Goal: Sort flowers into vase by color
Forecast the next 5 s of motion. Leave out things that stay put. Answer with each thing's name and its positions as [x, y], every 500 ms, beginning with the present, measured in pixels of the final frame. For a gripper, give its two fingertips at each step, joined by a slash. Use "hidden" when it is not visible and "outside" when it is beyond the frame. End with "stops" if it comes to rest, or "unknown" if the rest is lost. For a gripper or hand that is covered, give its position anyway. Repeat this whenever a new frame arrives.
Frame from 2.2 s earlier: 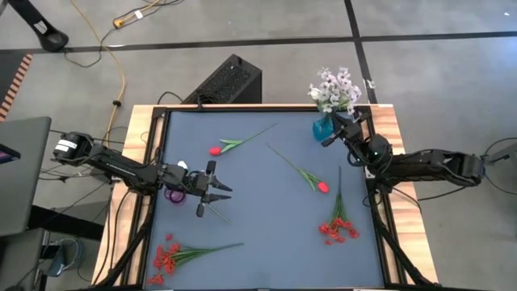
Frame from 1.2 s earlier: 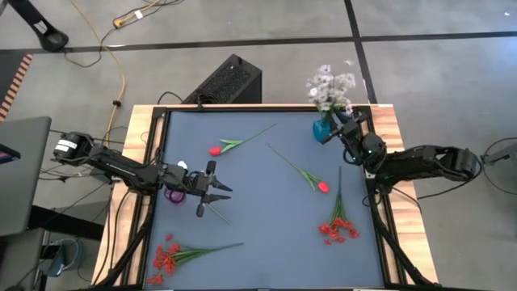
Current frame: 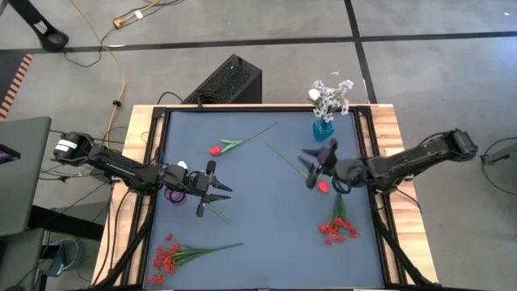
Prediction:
white tulip: [198, 188] [198, 188] [198, 188] [198, 188] [198, 188] [211, 162] [224, 136] [231, 123] [233, 118] stops
red tulip: [235, 143] [235, 143] [235, 143] [235, 143] [235, 143] [243, 140] [251, 136] stops
robot's left gripper: [233, 192]/[231, 197] [233, 194]/[232, 199] [228, 177]/[228, 183] [224, 171]/[225, 177] [224, 172]/[224, 178] [223, 177]/[224, 182] [236, 171]/[236, 176] [250, 155]/[251, 160] [248, 142]/[250, 149] [258, 140]/[261, 148] [255, 136]/[257, 143]
robot's right gripper: [297, 157]/[302, 150] [277, 189]/[280, 181] [233, 198]/[236, 190] [213, 214]/[216, 206] [221, 210]/[222, 208] [238, 180]/[238, 180] [258, 168]/[258, 168] [267, 155]/[267, 155] stops

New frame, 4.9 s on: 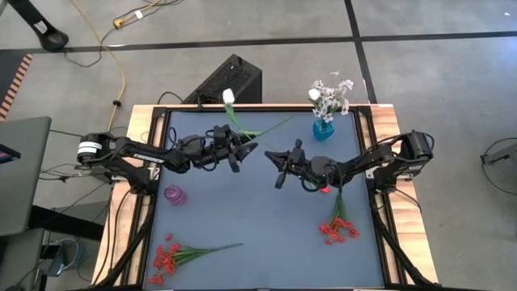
white tulip: [234, 117] [234, 115] [240, 111] [247, 105] [264, 92] [290, 87] [293, 85] [296, 94] [298, 107] [304, 125] [308, 139]
robot's left gripper: [255, 137]/[257, 144] [254, 135]/[256, 140] [255, 136]/[255, 136] [259, 119]/[259, 119] [285, 112]/[285, 112] [305, 103]/[305, 103] [306, 101]/[306, 101] [309, 111]/[309, 111] [309, 136]/[309, 136] [313, 153]/[313, 153] [313, 154]/[313, 154]
robot's right gripper: [266, 152]/[266, 152] [266, 152]/[266, 152] [265, 154]/[267, 151] [292, 157]/[297, 150] [328, 154]/[334, 149] [330, 162]/[336, 157] [333, 157]/[339, 153] [337, 157]/[343, 152] [329, 156]/[333, 149] [316, 161]/[319, 153] [310, 158]/[313, 150]

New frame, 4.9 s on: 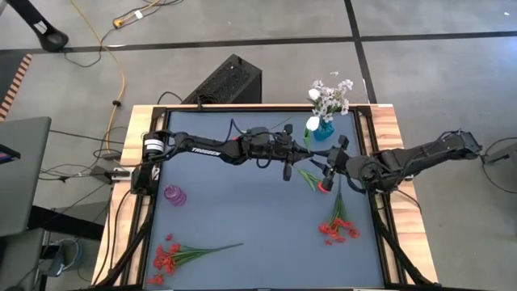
white tulip: [309, 140] [308, 138] [316, 134] [357, 119] [385, 109] [386, 105] [379, 103] [370, 108] [360, 114] [352, 113] [351, 113]
robot's left gripper: [313, 154]/[313, 154] [313, 153]/[313, 153] [312, 148]/[312, 153] [307, 137]/[307, 144] [306, 138]/[307, 145] [306, 139]/[307, 146] [306, 138]/[307, 146] [306, 139]/[306, 146] [305, 140]/[306, 147] [305, 140]/[306, 147] [304, 145]/[304, 153]
robot's right gripper: [310, 159]/[313, 151] [310, 153]/[311, 150] [315, 150]/[315, 150] [338, 133]/[338, 133] [353, 120]/[353, 120] [353, 113]/[354, 113] [350, 109]/[350, 109] [346, 107]/[346, 107] [340, 110]/[342, 109] [330, 114]/[333, 112] [334, 127]/[336, 125]

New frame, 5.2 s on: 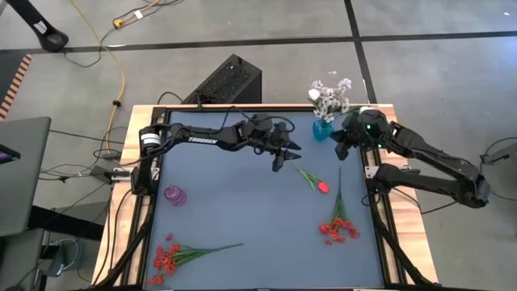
red blossom bunch: [338, 217] [338, 217] [338, 217] [338, 217] [338, 217] [338, 217] [338, 218] [334, 220] [321, 222] [312, 193] [291, 166]
robot's left gripper: [301, 149]/[301, 156] [288, 151]/[288, 159] [283, 174]/[282, 183] [273, 191]/[272, 199] [266, 202]/[265, 210] [263, 196]/[262, 204] [261, 191]/[261, 200] [260, 194]/[259, 202] [251, 175]/[251, 185] [257, 174]/[255, 184] [264, 171]/[265, 181]
robot's right gripper: [329, 136]/[332, 134] [321, 167]/[321, 164] [321, 199]/[320, 195] [341, 215]/[339, 211] [329, 210]/[327, 206] [348, 204]/[343, 201] [346, 200]/[337, 196] [341, 202]/[338, 201] [324, 213]/[324, 213] [292, 189]/[292, 189] [272, 175]/[272, 174]

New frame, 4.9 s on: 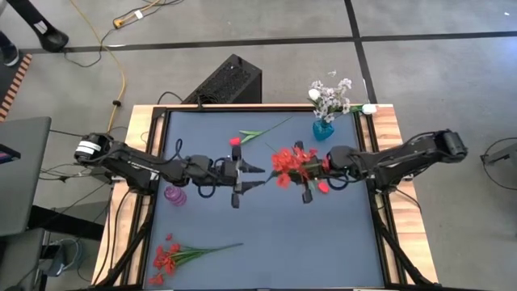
red blossom bunch: [292, 167] [286, 164] [280, 164] [278, 162] [259, 156] [218, 146] [195, 143] [187, 144] stops
robot's left gripper: [265, 173]/[265, 182] [265, 171]/[265, 181] [264, 171]/[264, 180] [264, 175]/[264, 175] [250, 169]/[250, 169] [207, 163]/[207, 164] [184, 166]/[184, 167] [182, 177]/[182, 178] [178, 177]/[178, 177] [175, 169]/[175, 169] [178, 170]/[178, 171]
robot's right gripper: [274, 175]/[274, 175] [271, 168]/[271, 167] [262, 172]/[262, 172] [263, 173]/[263, 170] [269, 178]/[269, 166] [268, 187]/[267, 174] [261, 192]/[260, 180] stops

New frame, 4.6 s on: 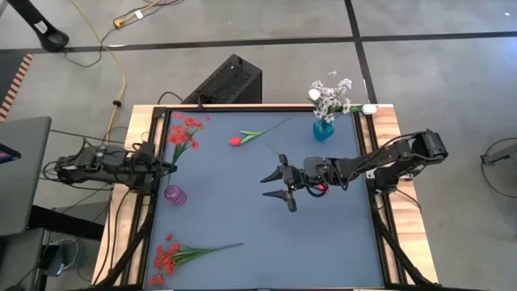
red blossom bunch: [183, 141] [183, 143] [183, 145] [186, 148] [194, 153] [199, 156] [199, 156] [199, 156] [199, 156] [198, 156] [193, 154]
robot's left gripper: [177, 169]/[177, 170] [178, 172]/[178, 172] [177, 174]/[177, 175] [177, 177]/[176, 179] [173, 177]/[172, 181] [169, 167]/[169, 170] [167, 161]/[167, 165] [177, 164]/[178, 172] [183, 162]/[186, 176] [190, 160]/[193, 175] [187, 164]/[187, 165]

